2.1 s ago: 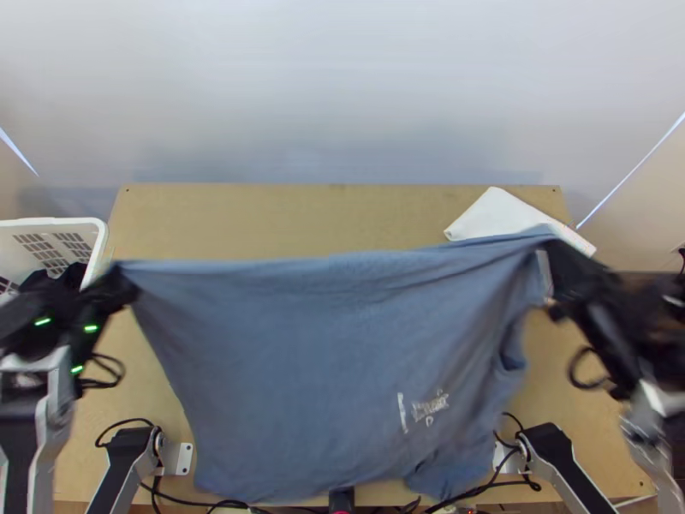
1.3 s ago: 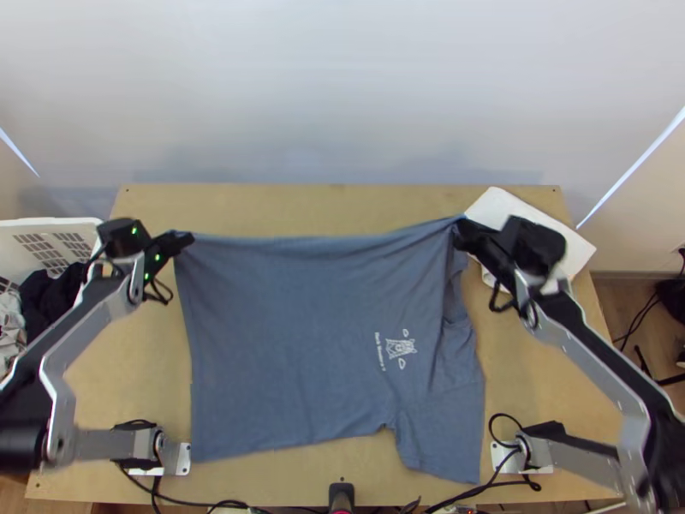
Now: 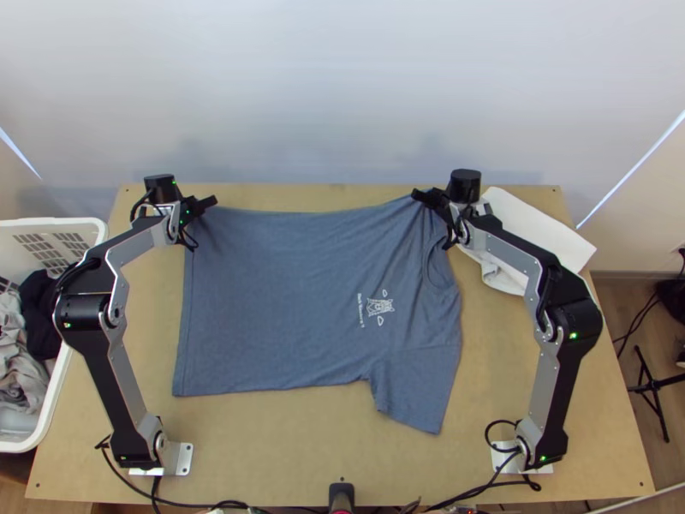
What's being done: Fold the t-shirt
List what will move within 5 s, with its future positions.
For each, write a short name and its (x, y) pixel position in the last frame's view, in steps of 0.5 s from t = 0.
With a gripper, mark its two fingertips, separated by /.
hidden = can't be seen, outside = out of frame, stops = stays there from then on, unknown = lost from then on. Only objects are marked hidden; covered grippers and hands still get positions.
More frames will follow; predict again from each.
robot's left gripper: (193, 203)/(193, 203) (172, 194)/(198, 184) (148, 220)/(183, 209) (155, 291)/(190, 281) (158, 303)/(192, 293) (158, 305)/(193, 297) (161, 337)/(196, 340) (163, 374)/(192, 377) (169, 388)/(194, 389) (185, 390)/(197, 392) (187, 364)/(187, 364)
robot's right gripper: (432, 190)/(432, 190) (426, 176)/(453, 185) (459, 233)/(486, 256) (459, 324)/(479, 341) (454, 351)/(469, 361) (446, 357)/(456, 363) (451, 354)/(452, 354) (454, 353)/(454, 353) (454, 352)/(454, 352) (455, 351)/(455, 352) (457, 340)/(457, 340)

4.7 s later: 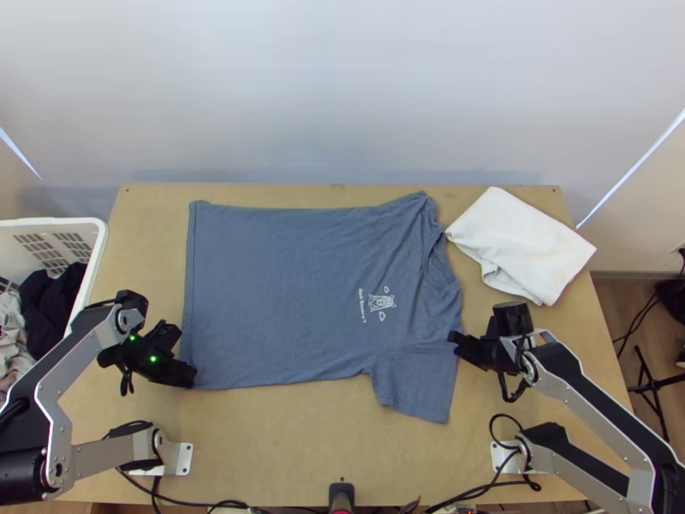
blue t-shirt: (324, 300) (326, 286) (322, 256) (310, 201) (305, 165) (322, 262) (301, 368) (306, 371) (310, 337) (314, 291) (332, 169)
robot's left gripper: (193, 389)/(193, 389) (183, 342)/(183, 342) (172, 283)/(172, 283) (114, 159)/(114, 159) outside outside (81, 270)/(81, 270) (133, 259)/(133, 259) (158, 226)/(158, 226) (169, 207)/(169, 207) (88, 85)/(88, 85)
robot's right gripper: (455, 351)/(455, 351) (461, 321)/(461, 321) (472, 272)/(472, 272) (491, 166)/(491, 166) (626, 90)/(626, 90) outside (502, 254)/(502, 254) (457, 271)/(457, 271) (456, 233)/(456, 233) (454, 207)/(454, 207) (535, 77)/(535, 77)

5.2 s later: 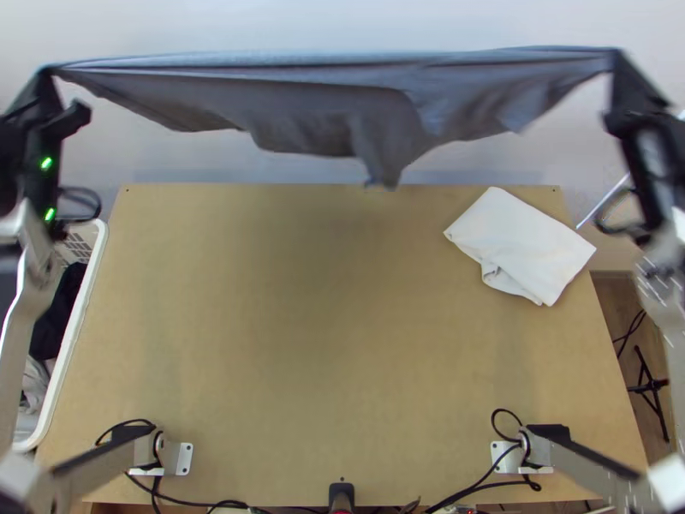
blue t-shirt: (342, 101) (346, 234) (348, 321) (349, 350) (348, 340) (344, 336) (341, 326) stops
robot's left gripper: (44, 67)/(44, 67) (4, 146)/(4, 146) (10, 206)/(10, 206) (141, 275)/(141, 275) (185, 249)/(185, 249) (194, 227)/(194, 227) (200, 219)/(200, 219) (213, 217)/(213, 217) (217, 222)/(217, 222) (213, 223)/(213, 223) (210, 230)/(210, 230)
robot's right gripper: (616, 47)/(617, 47) outside outside (530, 199)/(530, 199) (481, 207)/(481, 207) (454, 215)/(454, 215) (450, 207)/(450, 207) (451, 202)/(451, 202) (452, 208)/(452, 208) (459, 215)/(459, 215) (464, 217)/(465, 217)

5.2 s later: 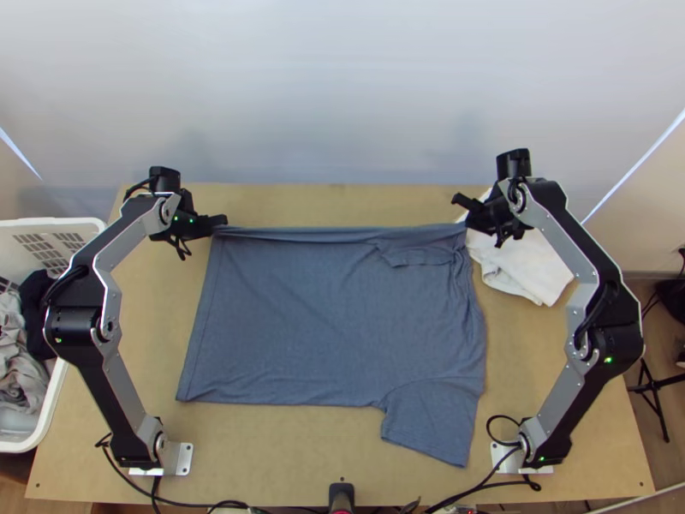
robot's left gripper: (208, 233)/(208, 233) (202, 242)/(202, 242) (199, 254)/(199, 254) (201, 267)/(201, 267) (201, 274)/(201, 274) (178, 281)/(210, 274) (159, 290)/(194, 285) (154, 291)/(190, 286) stops
robot's right gripper: (467, 223)/(467, 223) (469, 246)/(469, 246) (467, 267)/(467, 267) (462, 283)/(463, 283) (465, 287)/(466, 287) (467, 275)/(493, 286) (472, 357)/(508, 379) (470, 396)/(498, 410) (465, 402)/(481, 406) (467, 405)/(479, 407) (469, 409)/(483, 411)

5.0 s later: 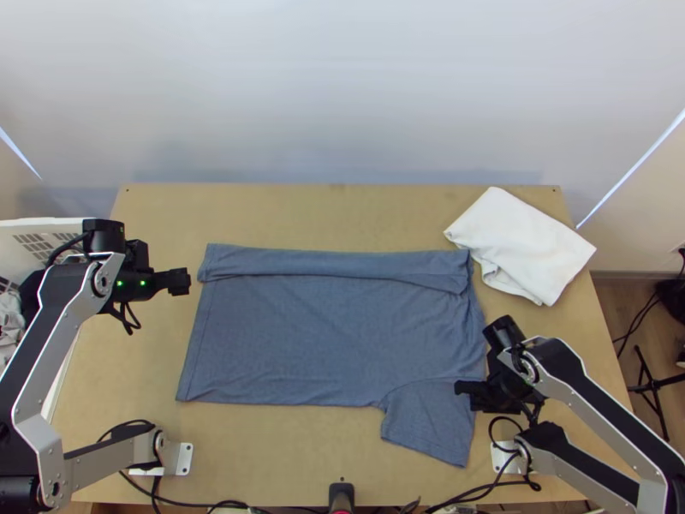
robot's left gripper: (153, 290)/(190, 285) (154, 290)/(190, 286) (142, 299)/(177, 305) (147, 346)/(167, 366) (158, 384)/(178, 397) (172, 393)/(186, 402) (183, 393)/(183, 393) (181, 385)/(181, 385) (175, 380)/(175, 380) (172, 374)/(172, 374) (174, 351)/(174, 351)
robot's right gripper: (469, 409)/(483, 411) (468, 415)/(476, 415) (469, 415)/(470, 415) (469, 416)/(469, 416) (469, 416)/(469, 416) (468, 416)/(469, 416) (467, 410)/(467, 410) (472, 405)/(472, 405) (479, 399)/(479, 399) (483, 387)/(483, 387) (486, 370)/(486, 370)

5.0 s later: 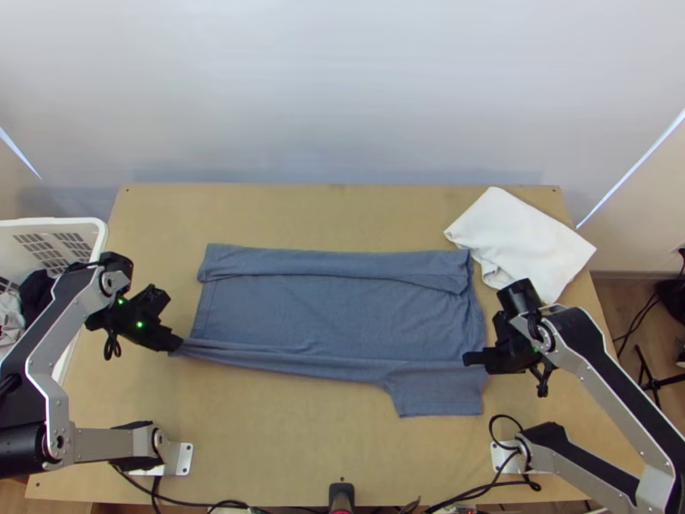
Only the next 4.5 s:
blue t-shirt: (341, 319) (341, 307) (341, 297) (340, 289) stops
robot's left gripper: (174, 351)/(174, 351) (177, 326)/(177, 326) (181, 296)/(181, 296) (186, 266)/(186, 266) (194, 255)/(194, 255) (195, 266)/(195, 266) (177, 241)/(205, 241) (173, 266)/(198, 264) (187, 274)/(207, 270) (200, 277)/(220, 273)
robot's right gripper: (486, 370)/(486, 370) (489, 346)/(489, 346) (487, 307)/(487, 307) (479, 278)/(479, 278) (472, 254)/(472, 254) (458, 240)/(495, 240) (461, 245)/(504, 244) (471, 268)/(515, 271) (472, 273)/(516, 279) (479, 272)/(524, 280)

